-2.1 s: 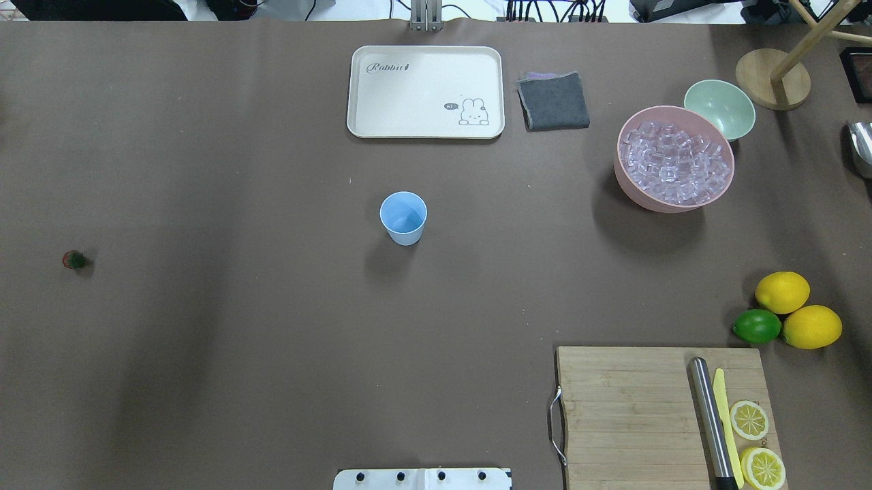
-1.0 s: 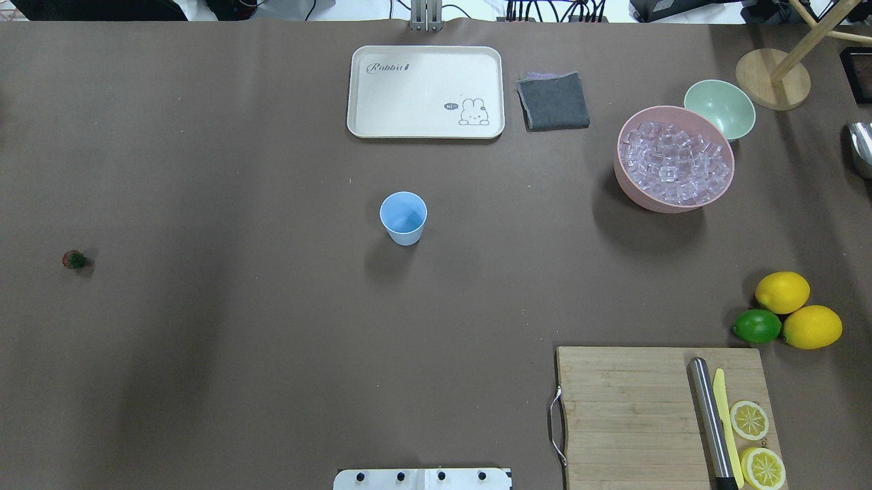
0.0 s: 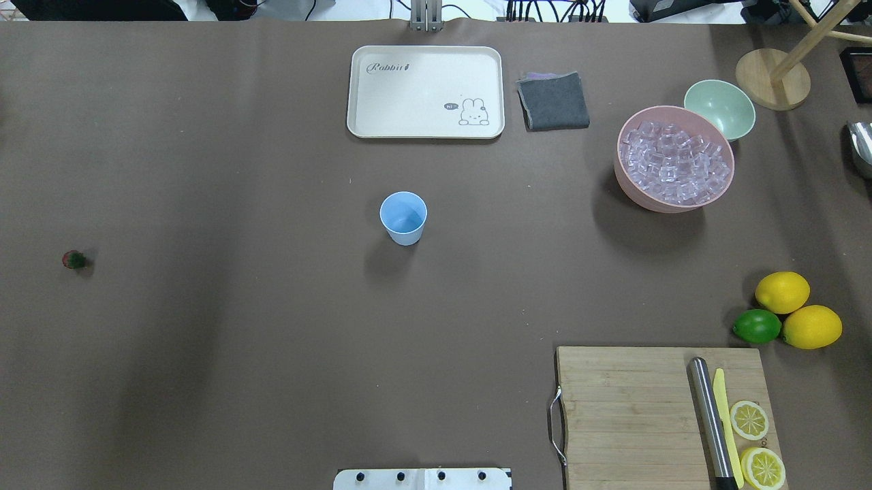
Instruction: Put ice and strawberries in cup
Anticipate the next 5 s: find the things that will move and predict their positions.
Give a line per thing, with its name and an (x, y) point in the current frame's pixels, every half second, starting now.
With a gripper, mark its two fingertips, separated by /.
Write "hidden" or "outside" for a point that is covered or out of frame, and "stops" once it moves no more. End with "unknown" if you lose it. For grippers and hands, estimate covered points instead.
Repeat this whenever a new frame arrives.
robot's right gripper: outside outside outside outside outside outside (805, 135)/(860, 128) (697, 152)/(748, 139) (659, 156)/(703, 140) (647, 173)/(686, 156) (649, 182)/(685, 166)

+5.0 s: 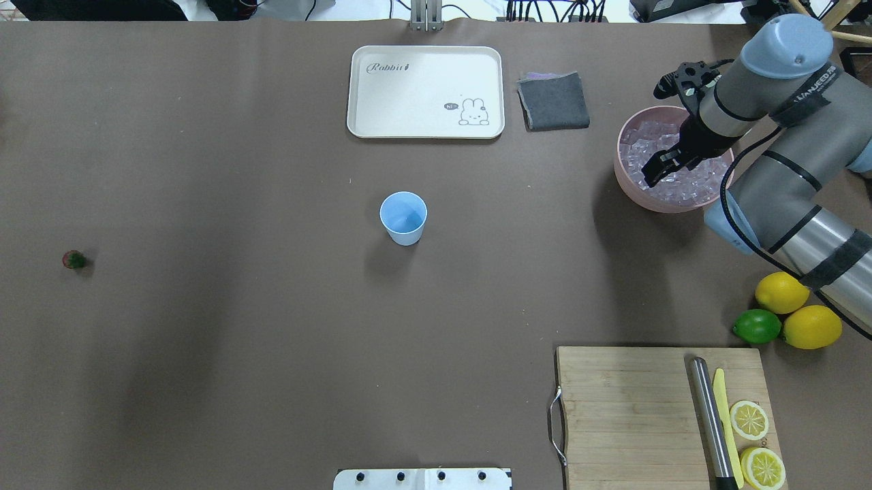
clear ice cube: (668, 173) hidden hidden (668, 172) (656, 146) (583, 144) (495, 175) (407, 216) (402, 219) hidden hidden
robot's right gripper: (649, 183)/(685, 167) (652, 186)/(686, 171) (661, 182)/(676, 175) (663, 173)/(676, 168) (654, 145)/(667, 140) (579, 135)/(594, 133) (466, 185)/(482, 185) (403, 216)/(419, 217) (392, 218)/(410, 219) (380, 212)/(431, 218) (483, 158)/(540, 158)

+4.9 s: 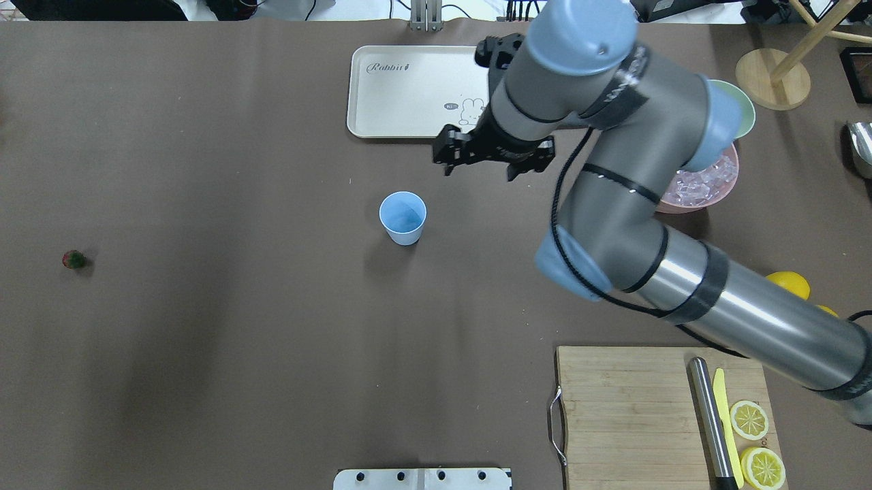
robot's right gripper: (449, 170)/(506, 175) (575, 127)/(626, 111) (636, 122)/(673, 95) (651, 146)/(680, 118) (645, 167)/(675, 139) (639, 179)/(668, 151) (638, 186)/(668, 158) (637, 185)/(666, 159) (639, 184)/(661, 163) (638, 186)/(660, 167) (643, 182)/(652, 173)

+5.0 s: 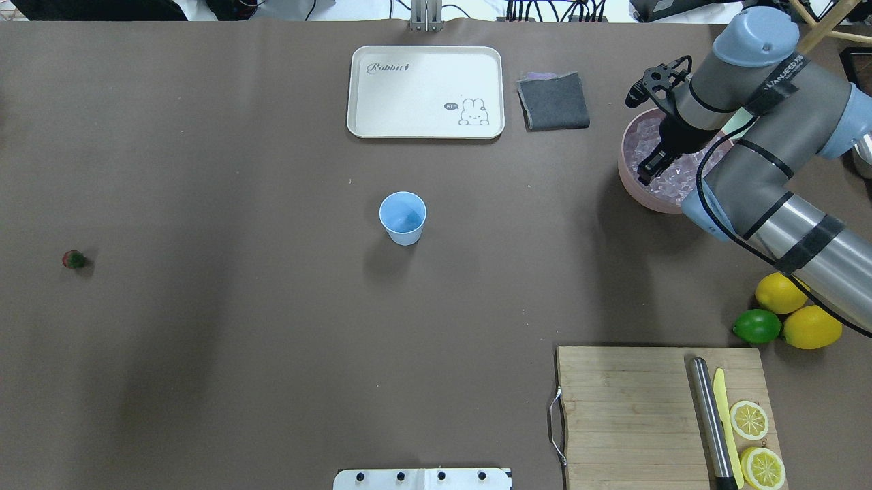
clear ice cube: (647, 182) (658, 157) (614, 152) (555, 157) (466, 194) (416, 212) (406, 218) stops
robot's right gripper: (643, 181)/(652, 173) (655, 158)/(663, 151) (654, 133)/(664, 126) (541, 160)/(553, 158) (439, 200)/(452, 200) (402, 212)/(415, 212) (398, 209)/(419, 210) (400, 191)/(452, 194) (516, 152)/(573, 148) (671, 133)/(728, 115) (686, 119)/(736, 98)

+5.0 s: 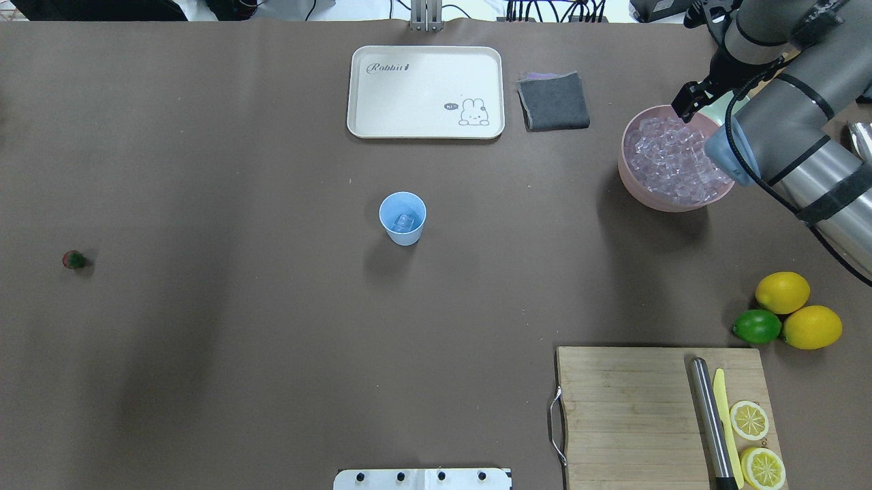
clear ice cube: (664, 144) (664, 144) (664, 144) (664, 144) (664, 144) (664, 144) (664, 144) (665, 144) (666, 136) (666, 124) (667, 113)
robot's right gripper: (685, 119)/(734, 98) (666, 129)/(713, 106) (660, 146)/(703, 124) (667, 145)/(702, 126) (666, 143)/(700, 124) (666, 142)/(696, 126) (667, 142)/(696, 126) (670, 144)/(697, 128) (679, 139)/(691, 132) (685, 131)/(697, 124) (688, 111)/(701, 103)

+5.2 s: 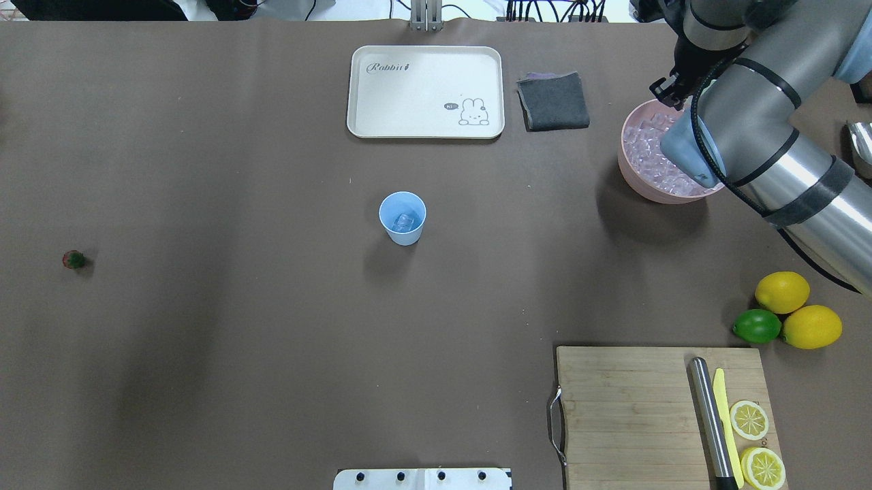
clear ice cube: (668, 109) (557, 142) (447, 176) (417, 196) (412, 213) (410, 223) stops
robot's left gripper: outside outside outside outside outside outside outside (26, 221)/(70, 234) (52, 252)/(94, 266) (61, 256)/(94, 268) (73, 253)/(89, 258)
robot's right gripper: (672, 107)/(686, 99) (536, 130)/(549, 128) (421, 172)/(436, 173) (406, 195)/(420, 195) (402, 203)/(417, 204) (382, 192)/(432, 194) (481, 152)/(535, 157) (559, 142)/(610, 145) (565, 140)/(615, 143) stops

